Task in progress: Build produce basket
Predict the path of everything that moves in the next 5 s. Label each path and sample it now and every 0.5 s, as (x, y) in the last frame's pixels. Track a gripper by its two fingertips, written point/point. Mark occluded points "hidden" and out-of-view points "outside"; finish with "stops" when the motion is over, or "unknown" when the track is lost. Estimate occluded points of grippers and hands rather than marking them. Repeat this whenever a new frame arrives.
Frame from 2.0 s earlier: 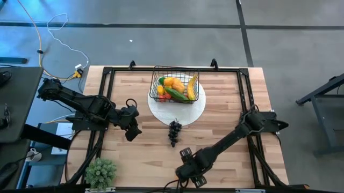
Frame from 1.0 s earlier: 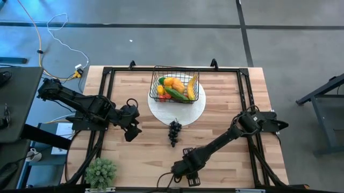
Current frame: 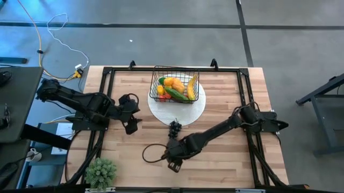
orange mango: hidden (165, 129) (169, 101) (173, 75) (177, 76) (179, 76) (179, 75) (182, 77) stops
robot's left gripper: (140, 111)/(142, 120) (138, 104)/(141, 112) (137, 101)/(141, 109) (140, 96)/(145, 102) (148, 99)/(154, 103) (153, 104)/(160, 107) (160, 109)/(166, 112) (167, 115)/(172, 120) (166, 116)/(172, 120) (170, 123)/(175, 127) (171, 126)/(177, 130)
robot's right gripper: (175, 161)/(178, 155) (170, 141)/(175, 136) (171, 105)/(176, 100) (178, 80)/(181, 74) (182, 78)/(184, 73) (184, 84)/(186, 79) (182, 80)/(184, 74) (183, 78)/(187, 70) (184, 70)/(190, 64) (185, 66)/(192, 60) (185, 69)/(192, 64)

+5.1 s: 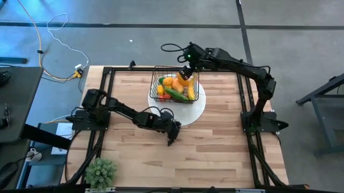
dark grape bunch: (174, 132) (173, 132) (172, 126) (170, 104) (166, 86) (163, 81) (161, 81) stops
robot's left gripper: (171, 127)/(176, 130) (172, 127)/(174, 129) (176, 126)/(176, 127) (177, 105)/(177, 105) (167, 78)/(167, 78) (164, 73)/(164, 73) (159, 74)/(161, 74) (157, 73)/(162, 74) (161, 73)/(165, 74) (156, 89)/(159, 93) (145, 105)/(146, 109)
robot's right gripper: (185, 70)/(192, 64) (188, 67)/(196, 61) (194, 60)/(201, 55) (201, 51)/(209, 45) (200, 46)/(208, 39) (200, 46)/(208, 39) (200, 46)/(208, 40) (201, 47)/(209, 41) (196, 52)/(203, 46) (184, 73)/(190, 66) (168, 85)/(173, 77)

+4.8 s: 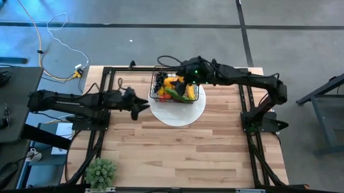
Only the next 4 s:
robot's left gripper: (149, 102)/(151, 106) (140, 109)/(140, 113) (138, 112)/(137, 117) stops
robot's right gripper: (171, 81)/(176, 74) (168, 87)/(172, 78) (189, 82)/(193, 73) (207, 96)/(210, 88) (215, 102)/(217, 95) (216, 108)/(217, 100) stops

